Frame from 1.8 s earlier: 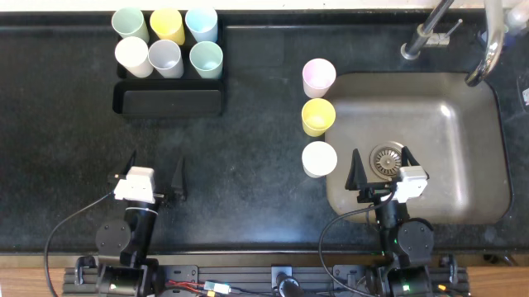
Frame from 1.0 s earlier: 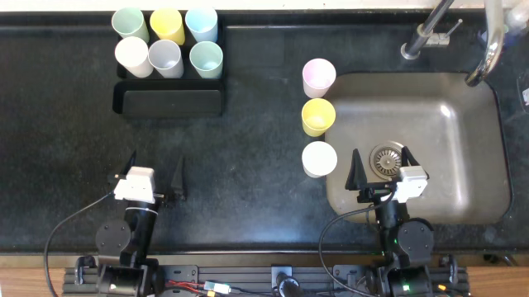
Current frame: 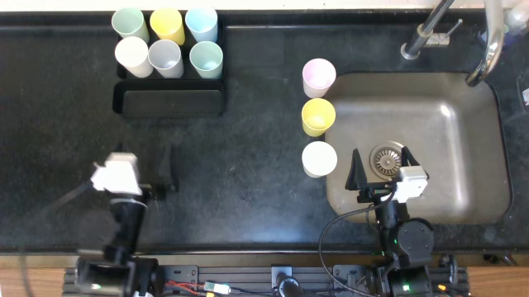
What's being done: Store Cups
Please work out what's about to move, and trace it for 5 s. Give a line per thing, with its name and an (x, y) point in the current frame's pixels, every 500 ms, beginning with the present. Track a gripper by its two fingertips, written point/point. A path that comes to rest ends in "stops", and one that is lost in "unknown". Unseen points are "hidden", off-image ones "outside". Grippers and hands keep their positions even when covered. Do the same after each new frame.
pink cup: (318, 78) (318, 78) (318, 78) (318, 78) (234, 56) (151, 34) (88, 30) (108, 83) (125, 89) stops
left gripper: (121, 142)/(172, 144) (112, 37)/(169, 48) (269, 64)/(307, 74) (301, 77)/(314, 84) (219, 61)/(231, 68) (138, 45)/(149, 51) (77, 44)/(86, 49) (98, 91)/(106, 92) (113, 95)/(122, 96) (109, 95)/(122, 95) (106, 94)/(121, 95)

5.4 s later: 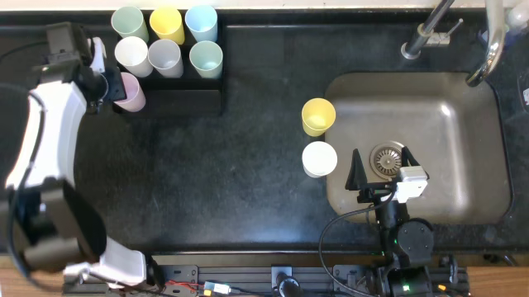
yellow cup: (318, 117) (318, 117) (318, 117) (319, 116) (267, 84) (179, 51) (161, 82) (160, 90) stops
left gripper: (103, 94)/(121, 95) (178, 103)/(196, 106) (254, 112)/(271, 116) (303, 117)/(315, 122) (253, 88)/(261, 91) (166, 59)/(174, 61) (152, 92)/(159, 93) (151, 100)/(158, 100) (151, 100)/(158, 101) (150, 100)/(157, 101) (145, 99)/(159, 101)

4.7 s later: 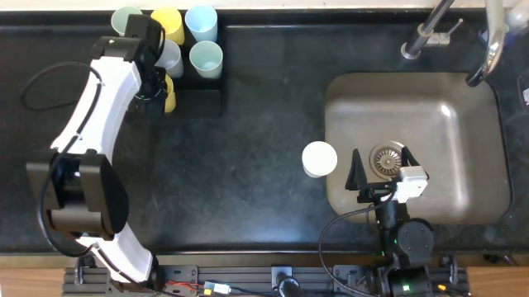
left gripper: (150, 100)/(157, 101) (142, 99)/(160, 101) (81, 51)/(132, 54) (66, 72)/(128, 68) (119, 146)/(169, 148) (131, 149)/(178, 153) stops
right gripper: (355, 148)/(405, 146) (355, 148)/(405, 146) (355, 148)/(405, 146) (355, 148)/(405, 146) (355, 148)/(405, 146) (355, 148)/(405, 146) (355, 148)/(405, 146) (357, 153)/(406, 152) (355, 159)/(402, 160) (338, 155)/(380, 153) (325, 152)/(359, 147)

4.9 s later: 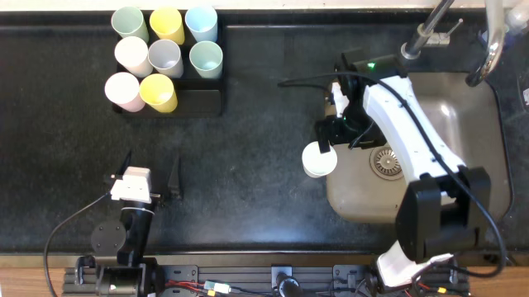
white cup: (319, 159) (317, 151) (299, 104) (231, 90) (202, 93) stops
right gripper: (325, 153)/(363, 148) (323, 150)/(343, 147) (309, 113)/(316, 111) (239, 101)/(246, 97) (207, 105)/(214, 101) (207, 106)/(214, 102) (207, 106)/(214, 102) (206, 105)/(216, 101) (215, 107)/(234, 103) (271, 119)/(302, 118) (328, 130)/(370, 133)

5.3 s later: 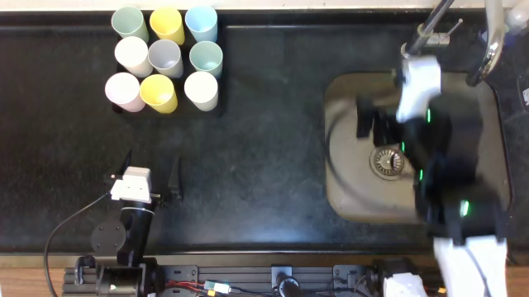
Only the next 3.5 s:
right gripper: (362, 137)/(411, 142) (359, 143)/(412, 139) (355, 147)/(409, 138) (351, 150)/(402, 142) (348, 152)/(398, 144) stops

